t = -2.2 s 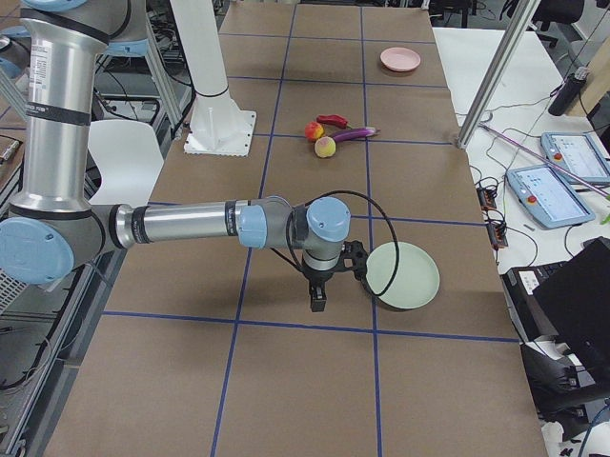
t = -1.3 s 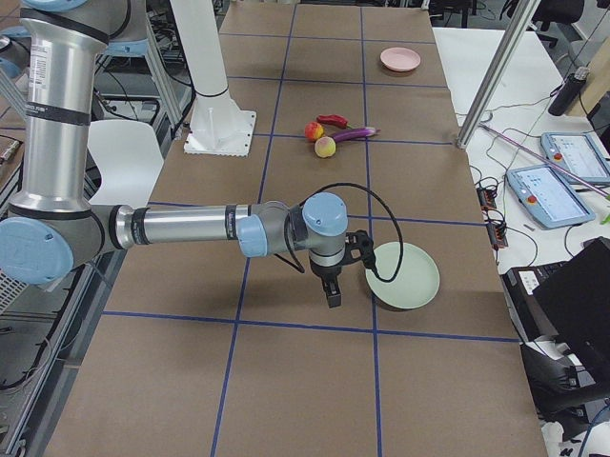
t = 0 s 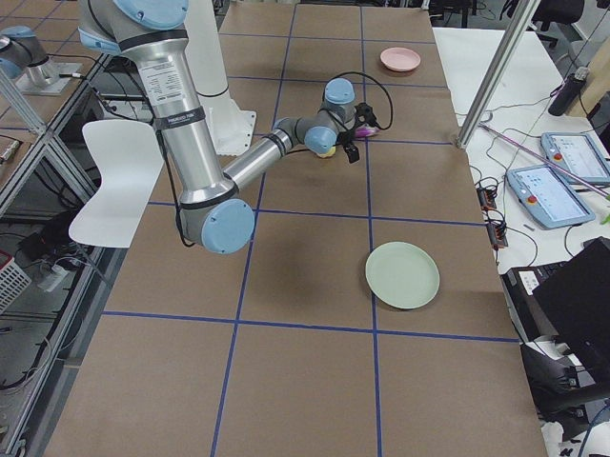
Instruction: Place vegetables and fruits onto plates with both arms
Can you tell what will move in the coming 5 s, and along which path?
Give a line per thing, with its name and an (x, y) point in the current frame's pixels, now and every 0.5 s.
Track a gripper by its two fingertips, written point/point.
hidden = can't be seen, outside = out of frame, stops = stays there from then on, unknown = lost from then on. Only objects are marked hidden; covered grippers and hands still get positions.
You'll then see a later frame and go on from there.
yellow-pink peach: (325, 147) (325, 147) (325, 146) (325, 145) (332, 150) (344, 158) (355, 165) (367, 217) (374, 246) (378, 260) (382, 274)
robot's right gripper: (341, 144)/(352, 162) (328, 135)/(337, 150) (324, 138)/(332, 152) (325, 137)/(333, 151) (324, 137)/(331, 149) (330, 130)/(336, 142) (354, 155)/(361, 168) (367, 205)/(378, 222) (376, 247)/(389, 265) (381, 241)/(397, 264) (390, 182)/(401, 204)

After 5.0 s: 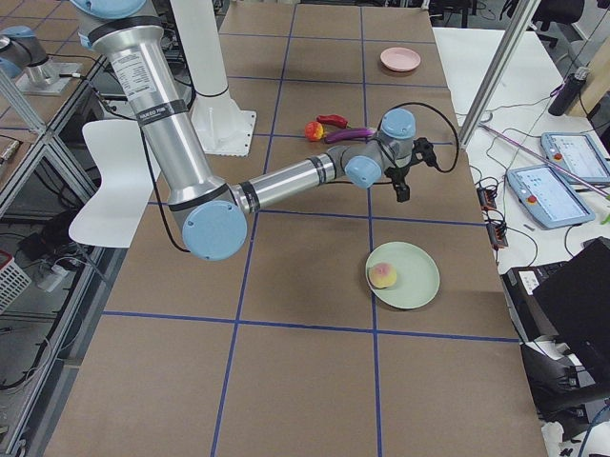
red pomegranate: (314, 131) (314, 131) (314, 131) (314, 131) (314, 131) (314, 131) (314, 130) (334, 139) (365, 154) (391, 210) (400, 237)
robot's right gripper: (389, 178)/(400, 200) (364, 128)/(369, 147) (338, 114)/(339, 129) (329, 114)/(329, 128) (322, 121)/(322, 133) (316, 127)/(316, 139) (314, 129)/(314, 140) (327, 126)/(329, 138) (364, 148)/(370, 163) (391, 202)/(404, 220) (395, 241)/(411, 260)

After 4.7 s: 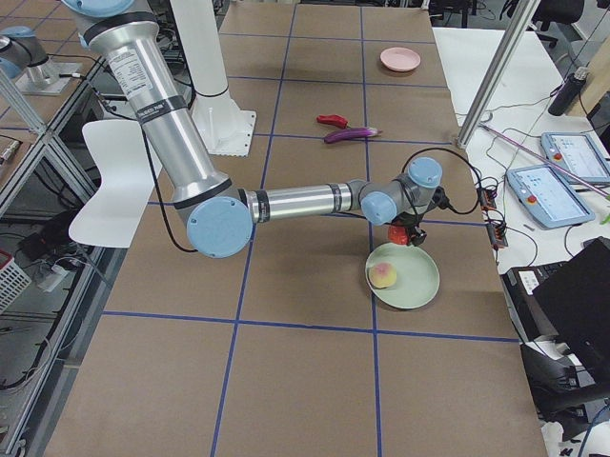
red pomegranate: (400, 233) (400, 240) (400, 247) stops
robot's left gripper: outside/(330, 4) outside/(330, 4) outside/(333, 3) outside/(336, 2) outside (371, 6)/(364, 13) (360, 53)/(351, 56) (344, 96)/(338, 102) (344, 117)/(339, 125) stops
robot's right gripper: (394, 224)/(408, 242) (399, 242)/(416, 263) (413, 246)/(427, 272) (384, 271)/(391, 302) (345, 281)/(349, 313) (340, 282)/(344, 315) stops

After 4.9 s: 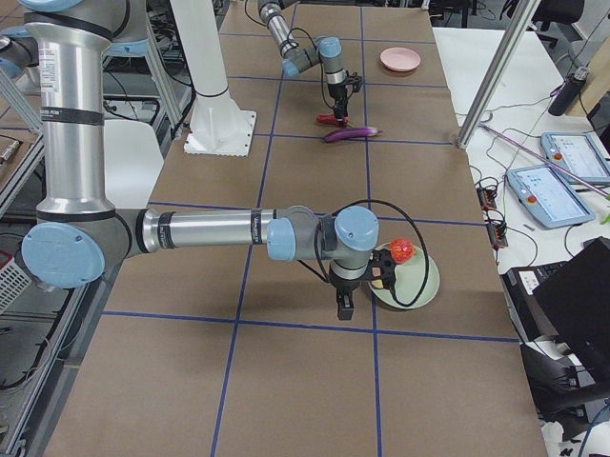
red chili pepper: (333, 121) (342, 113) (350, 106) (364, 91) (389, 61) (392, 57) (394, 54) stops
robot's left gripper: (346, 118)/(342, 126) (345, 122)/(343, 125) (352, 115)/(350, 119) (376, 94)/(373, 98) (398, 65)/(395, 68) (405, 48)/(402, 53) (412, 48)/(404, 59) (396, 82)/(392, 93) (369, 118)/(369, 128) (357, 128)/(360, 139) (357, 132)/(359, 139)

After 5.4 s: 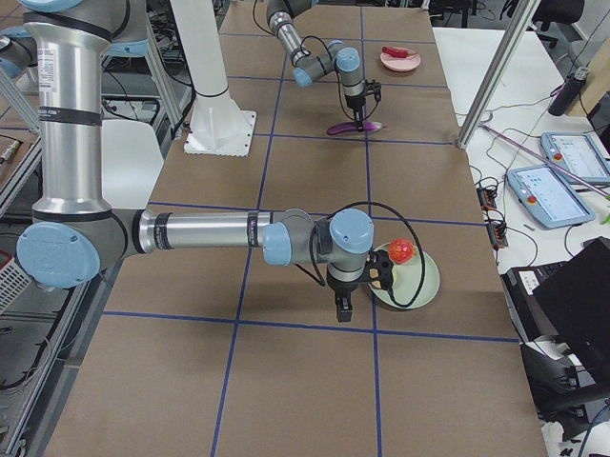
purple eggplant: (355, 128) (377, 96) (400, 64) (415, 44) (414, 49) (413, 53) stops
robot's left gripper: (362, 126)/(363, 131) (400, 86)/(398, 92) (422, 58)/(419, 65) (420, 41)/(417, 47) (417, 42)/(412, 53) (419, 42)/(412, 56) (417, 26)/(410, 37) (401, 4)/(396, 13) outside/(373, 3) outside/(348, 5) outside/(343, 4)

